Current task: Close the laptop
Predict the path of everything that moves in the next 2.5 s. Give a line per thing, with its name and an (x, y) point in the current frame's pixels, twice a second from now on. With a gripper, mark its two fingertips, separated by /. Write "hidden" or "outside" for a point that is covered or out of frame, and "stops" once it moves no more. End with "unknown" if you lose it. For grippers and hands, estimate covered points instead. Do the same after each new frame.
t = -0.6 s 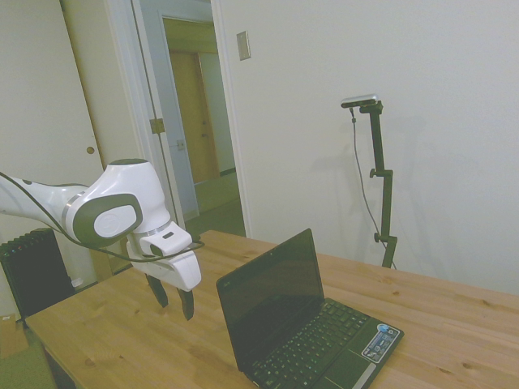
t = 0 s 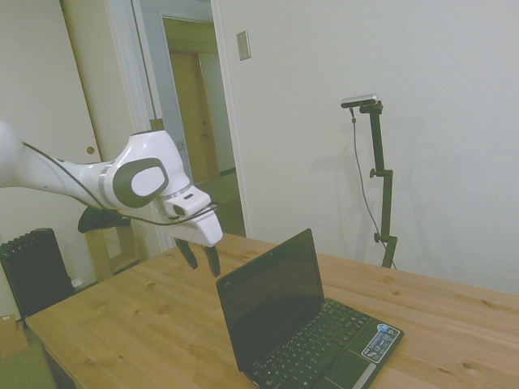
black laptop: (304, 323) (304, 323) (304, 323) (304, 323) (310, 327) (319, 334)
gripper: (216, 274)/(196, 267) (249, 251)/(231, 244) (250, 250)/(235, 243) (251, 259)/(244, 254) (263, 273)/(263, 272) (307, 329)/(307, 329)

